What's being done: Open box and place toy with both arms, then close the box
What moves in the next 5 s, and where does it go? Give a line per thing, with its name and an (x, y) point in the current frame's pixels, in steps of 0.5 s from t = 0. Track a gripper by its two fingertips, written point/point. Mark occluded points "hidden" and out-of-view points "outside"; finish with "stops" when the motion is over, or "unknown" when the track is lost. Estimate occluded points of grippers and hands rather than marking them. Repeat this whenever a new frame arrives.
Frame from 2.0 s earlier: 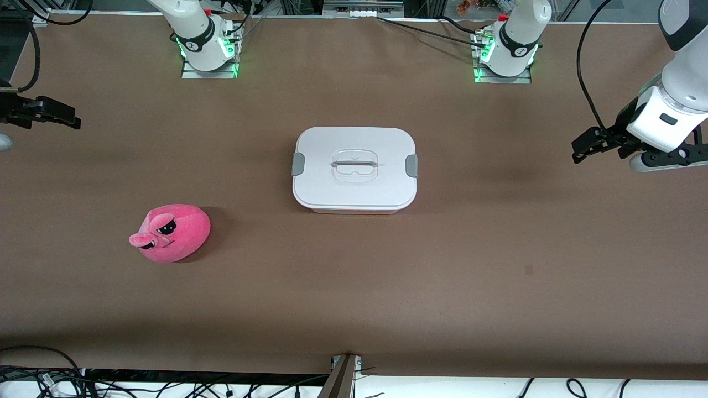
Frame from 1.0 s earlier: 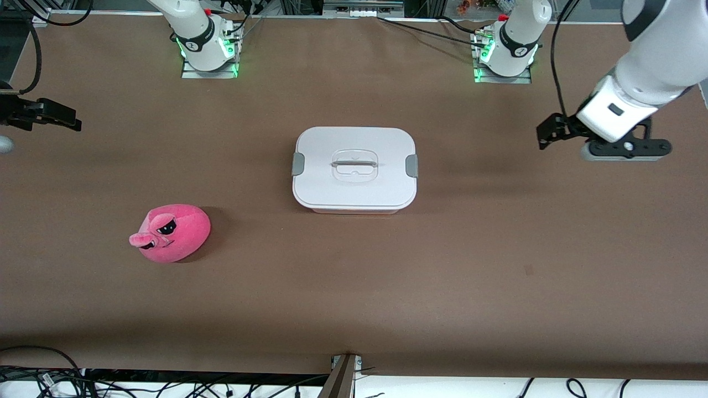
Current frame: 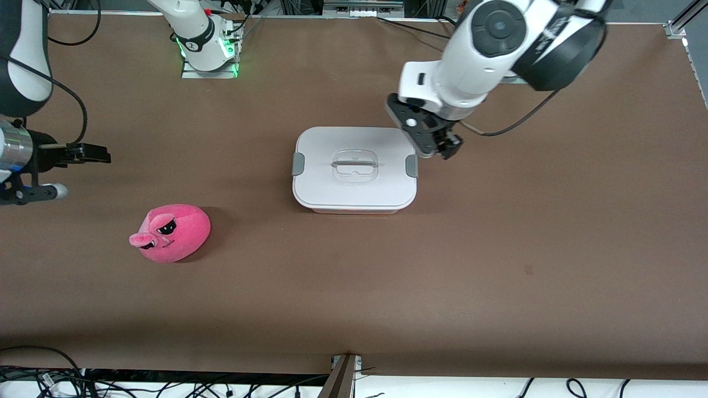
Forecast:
white box lid with handle: (354, 167) (354, 167) (354, 167) (354, 167) (378, 159) (424, 145) (472, 134) (528, 154) (521, 166) stops
pink plush toy: (171, 233) (171, 233) (175, 234) (178, 236) (185, 230) (194, 216) (205, 201) (236, 180) (270, 167) (291, 166) (314, 170)
robot's left gripper: (409, 120)/(433, 152) (355, 130)/(362, 162) (356, 143)/(358, 168) (357, 164)/(357, 166) (356, 155)/(357, 157) (405, 120)/(405, 123) (477, 122)/(478, 125) (533, 146)/(534, 149) (525, 162)/(526, 165) stops
robot's right gripper: (68, 163)/(107, 159) (97, 201)/(130, 186) (130, 229)/(157, 210) (147, 246)/(173, 225) (167, 246)/(180, 235) (184, 237)/(186, 235) (195, 204)/(197, 202) (233, 182)/(234, 179) (280, 161)/(281, 158) (303, 159)/(304, 156) (322, 171)/(329, 158)

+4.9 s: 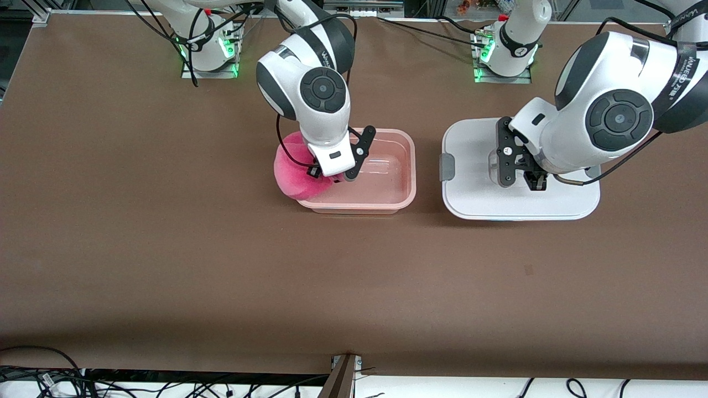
white box lid with handle: (521, 169) (520, 169) (490, 158) (413, 140) (371, 144) (363, 157) (357, 167) stops
pink plush toy: (306, 167) (342, 181) (353, 179) (353, 179) (353, 179) hidden hidden hidden hidden hidden hidden
robot's left gripper: (526, 163)/(526, 166) (525, 163)/(526, 166) (500, 154)/(500, 157) (421, 130)/(421, 133) (374, 148)/(374, 151) (361, 158)/(361, 161) (360, 160)/(360, 163) stops
robot's right gripper: (321, 167)/(326, 158) (297, 177)/(322, 151) (230, 187)/(266, 166) (135, 192)/(177, 181) (65, 178)/(109, 174) (54, 168)/(99, 165) (37, 153)/(82, 151) (44, 143)/(90, 141) (44, 137)/(89, 136) stops

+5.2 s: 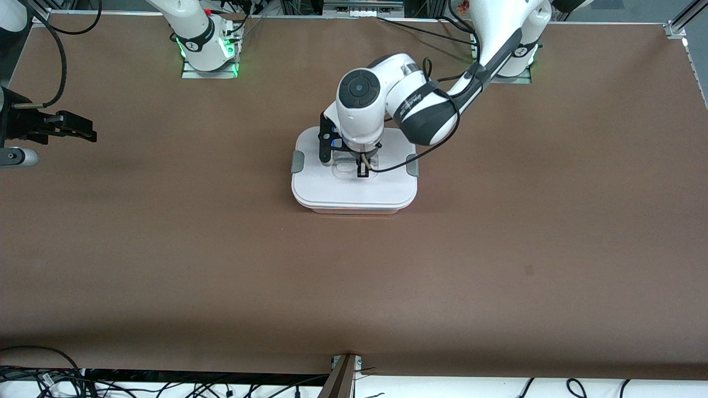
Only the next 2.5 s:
robot's left gripper: (364, 157)/(364, 172) (378, 132)/(387, 165) (440, 148)/(470, 175) (494, 140)/(536, 158) (559, 124)/(609, 134) (579, 136)/(628, 140)

